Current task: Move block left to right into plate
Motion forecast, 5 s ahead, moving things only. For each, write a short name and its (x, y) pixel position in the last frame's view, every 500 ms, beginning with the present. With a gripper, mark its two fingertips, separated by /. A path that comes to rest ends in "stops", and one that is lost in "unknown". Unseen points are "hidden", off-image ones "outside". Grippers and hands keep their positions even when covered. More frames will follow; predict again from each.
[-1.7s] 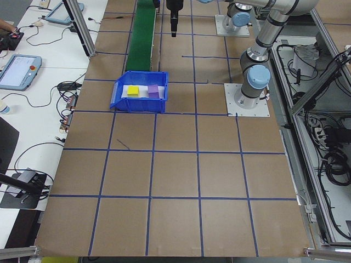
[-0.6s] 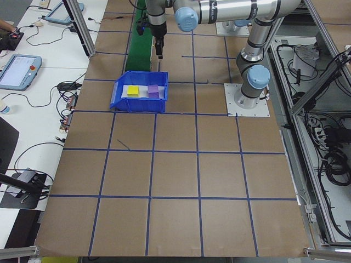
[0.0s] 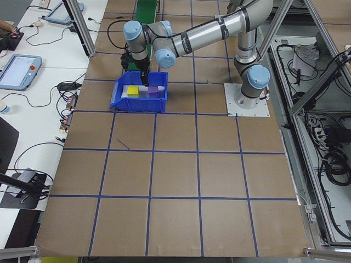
purple block: (154, 91) (154, 91) (152, 89) (149, 82) (144, 72) (138, 58) (137, 57) (138, 57) (139, 55) (139, 52) (140, 48)
robot's left gripper: (147, 86)/(147, 74) (149, 95)/(149, 84) (154, 94)/(154, 93) (151, 90)/(151, 89) (144, 72)/(144, 70) (138, 58)/(138, 57) (136, 60)/(137, 54) (137, 62)/(140, 52) (139, 56)/(141, 45) (137, 75)/(138, 63) (132, 92)/(134, 81)

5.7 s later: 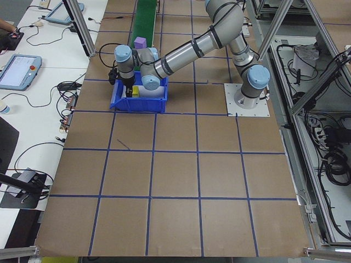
purple block: (140, 44) (141, 41) (141, 38) hidden hidden hidden (143, 25) (143, 23) (144, 21) (144, 18) (145, 16)
yellow block: (133, 91) (135, 81) (136, 71) (137, 65) (138, 58) (138, 55) (139, 54) (139, 51) (139, 48) (140, 45) (140, 42)
robot's left gripper: (131, 97)/(132, 93) (131, 92)/(132, 89) (133, 73)/(134, 70) (137, 53)/(137, 50) (135, 58)/(137, 51) (135, 60)/(138, 51) (140, 47)/(143, 37) (162, 40)/(162, 28) (176, 39)/(175, 28) (178, 39)/(178, 27) (178, 38)/(178, 27)
robot's right gripper: outside outside outside outside outside outside outside outside (141, 2)/(144, 2) (141, 6)/(145, 5) (140, 10)/(144, 9)

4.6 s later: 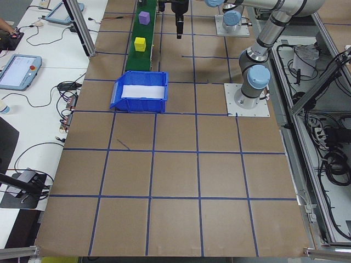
purple block: (144, 18) (145, 16) (145, 14) (146, 9) (147, 1) hidden hidden hidden hidden hidden hidden
yellow block: (140, 44) (140, 41) (141, 38) (142, 35) (142, 32) (142, 29) (143, 26) (143, 23) (144, 21) (144, 18) (145, 16)
robot's right gripper: (141, 7)/(145, 6) (140, 11)/(144, 10) (143, 16)/(146, 15) (145, 14)/(146, 13) outside outside outside outside outside outside outside

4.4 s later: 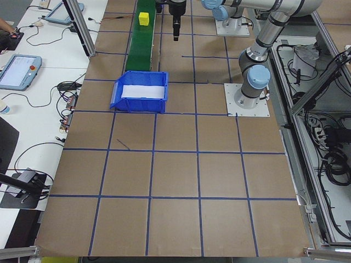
yellow block: (144, 19) (145, 16) (145, 14) (145, 11) (146, 8) (146, 4) hidden hidden hidden hidden hidden
robot's right gripper: outside outside (145, 1)/outside (142, 5)/(145, 3) (145, 12)/(147, 10) (147, 10)/(148, 9) outside outside outside outside outside

